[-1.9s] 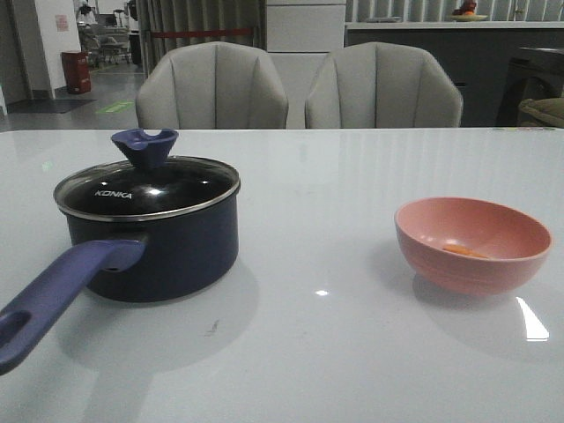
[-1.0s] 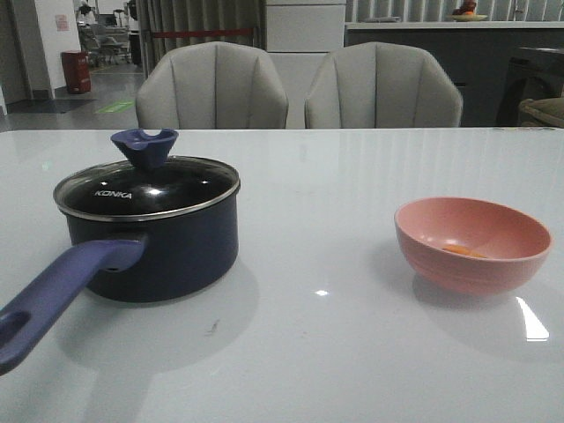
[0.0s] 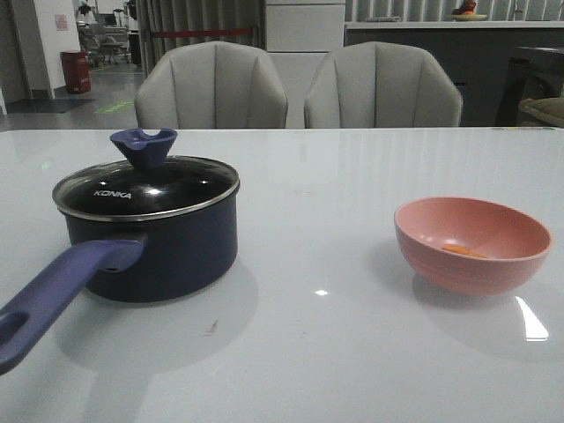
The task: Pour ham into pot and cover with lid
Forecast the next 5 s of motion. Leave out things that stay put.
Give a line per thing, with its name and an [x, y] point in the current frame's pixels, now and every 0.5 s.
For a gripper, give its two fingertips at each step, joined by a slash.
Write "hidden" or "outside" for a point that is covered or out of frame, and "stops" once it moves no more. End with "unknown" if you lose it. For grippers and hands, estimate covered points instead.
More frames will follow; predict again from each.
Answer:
glass lid with blue knob: [146, 182] [146, 182] [146, 182] [146, 182] [146, 182] [146, 182] [146, 182] [146, 182] [146, 182] [148, 174] [143, 140]
left gripper: outside outside outside outside outside [46, 65]/[141, 68] [84, 111]/[175, 111] [102, 137]/[190, 136] [109, 156]/[187, 155] [112, 152]/[187, 151] [118, 112]/[191, 110]

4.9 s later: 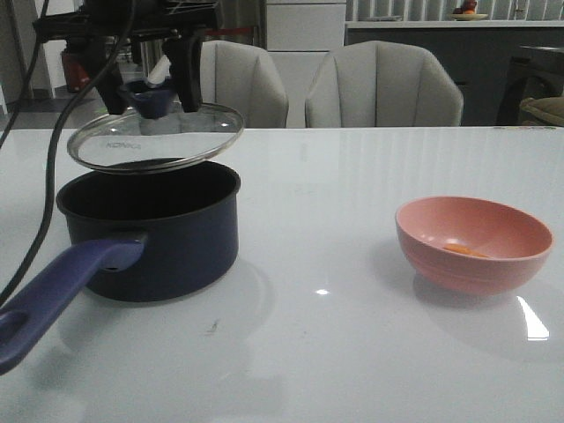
glass lid with blue knob: [155, 133] [86, 174] [18, 215] [7, 244] [10, 260] stops

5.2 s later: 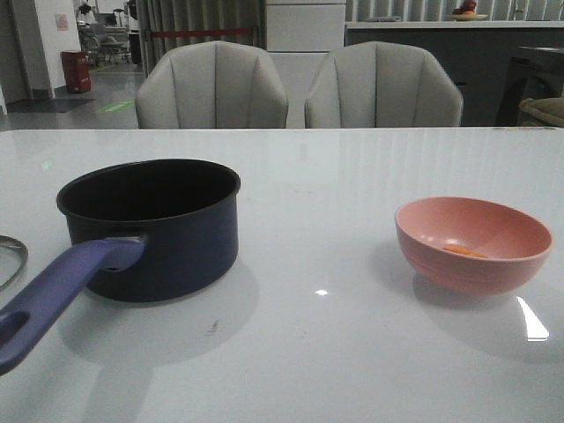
pink bowl: [473, 245] [473, 245] [473, 245] [460, 231] [410, 199] [298, 137] [187, 75] [131, 85] [130, 79] [216, 65] [348, 69]
orange ham slices: [465, 256] [465, 256] [465, 256] hidden [404, 215] [295, 163] [186, 112] [153, 150] hidden hidden hidden
right gripper: outside [560, 176]/[562, 187] [489, 221]/[546, 228] [495, 235]/[526, 245] [446, 199]/[472, 207] [322, 133]/[344, 135] [198, 68]/[215, 64] [161, 113]/[176, 114] [156, 114]/[179, 87] [238, 81]/[271, 47] [383, 70]/[424, 66]

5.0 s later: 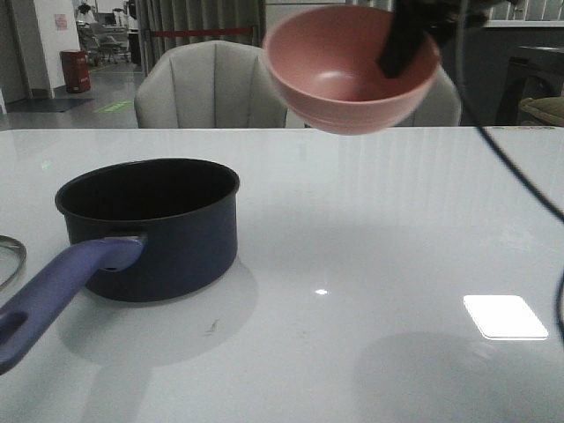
pink bowl: [352, 69] [478, 185] [457, 228] [457, 234] stops
right gripper: [388, 70]/[428, 66] [515, 190]/[550, 196] [495, 235]/[528, 235] [502, 175]/[547, 175] [529, 68]/[560, 68] outside outside outside outside outside outside

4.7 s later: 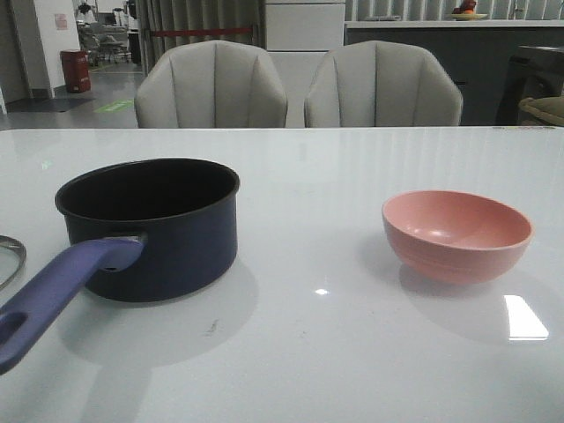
glass lid with blue knob: [10, 260] [10, 260] [10, 260] [10, 260] [9, 254] [13, 187] [73, 132] [122, 148] [140, 170] [142, 179] [144, 182]
left gripper: outside outside outside outside outside outside [55, 78]/[119, 81] [93, 106]/[155, 111] [115, 127]/[176, 133] [118, 136]/[180, 143] [109, 109]/[176, 113]

